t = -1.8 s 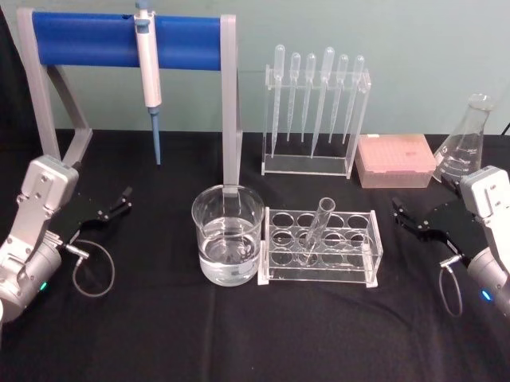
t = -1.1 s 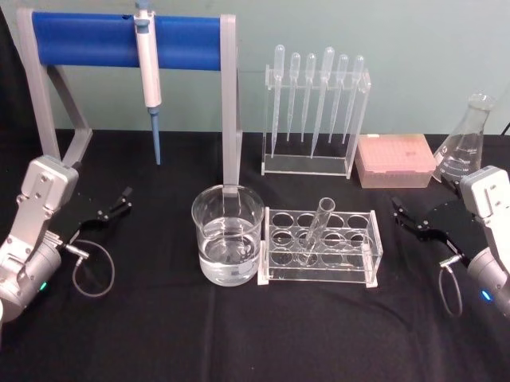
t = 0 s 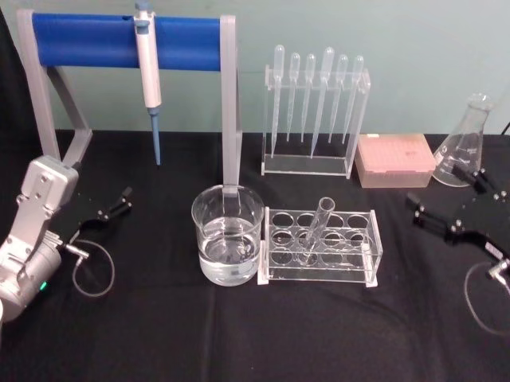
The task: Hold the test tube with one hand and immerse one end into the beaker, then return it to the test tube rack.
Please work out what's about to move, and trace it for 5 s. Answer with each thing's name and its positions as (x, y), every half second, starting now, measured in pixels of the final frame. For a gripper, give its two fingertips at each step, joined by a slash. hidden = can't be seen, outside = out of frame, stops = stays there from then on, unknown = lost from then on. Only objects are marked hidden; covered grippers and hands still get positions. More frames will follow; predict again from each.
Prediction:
glass test tube: (316, 232) (316, 232) (316, 232) (316, 232) (316, 232) (316, 232) (318, 230) (325, 217) (331, 185) (334, 157) (333, 148)
robot's right gripper: (408, 206)/(452, 176) (374, 263)/(407, 222) (325, 267)/(357, 222) (303, 249)/(337, 208) (299, 237)/(333, 198) (302, 232)/(328, 202) (311, 223)/(321, 211) (319, 209)/(327, 200) (327, 172)/(334, 163) (328, 143)/(335, 133) (326, 135)/(333, 124)

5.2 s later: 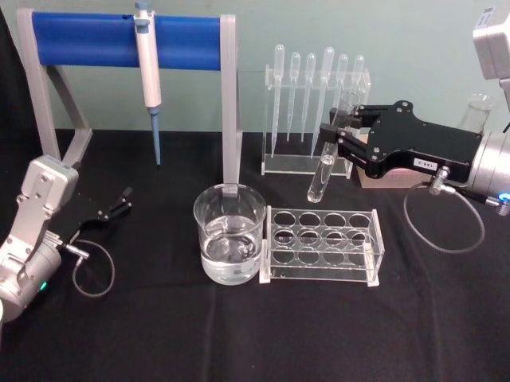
glass test tube: (332, 146) (332, 146) (332, 146) (332, 146) (332, 146) (332, 146) (332, 146) (332, 146) (332, 146) (332, 146) (322, 146)

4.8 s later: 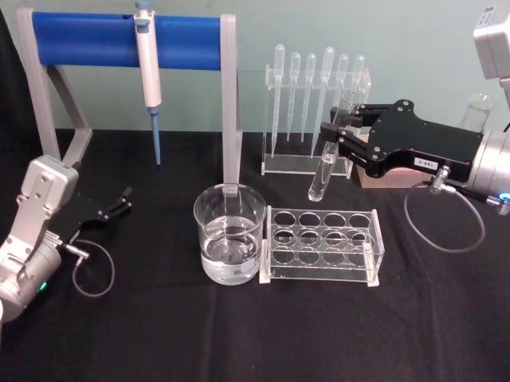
glass test tube: (332, 146) (306, 145) (279, 145) (253, 145) (242, 183) (239, 209) (240, 216) stops
robot's right gripper: (327, 134)/(334, 123) (327, 134)/(334, 123) (304, 123)/(311, 112) (243, 135)/(249, 124) (231, 176)/(237, 165) (228, 200)/(234, 190) (231, 206)/(237, 196) stops

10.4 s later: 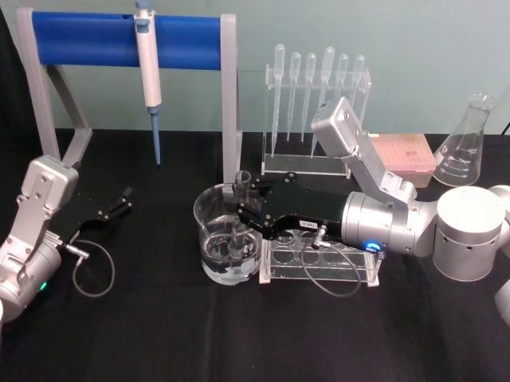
glass test tube: (239, 215) (239, 215) (252, 189) (265, 163) (282, 148) (318, 175) (336, 196) (326, 208) (322, 224) stops
robot's right gripper: (231, 206)/(236, 196) (231, 206)/(236, 196) (231, 206)/(236, 196) (238, 168)/(244, 157) (288, 134)/(295, 121) (340, 170)/(346, 158) (330, 182)/(337, 171) (321, 198)/(327, 187) (317, 215)/(323, 205) (315, 217)/(324, 202) (322, 177)/(350, 142)

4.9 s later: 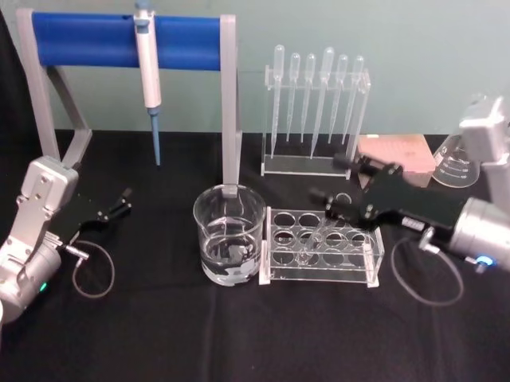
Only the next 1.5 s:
robot's right gripper: (315, 194)/(337, 162) (372, 133)/(419, 108) (417, 164)/(468, 153) (413, 171)/(463, 160)

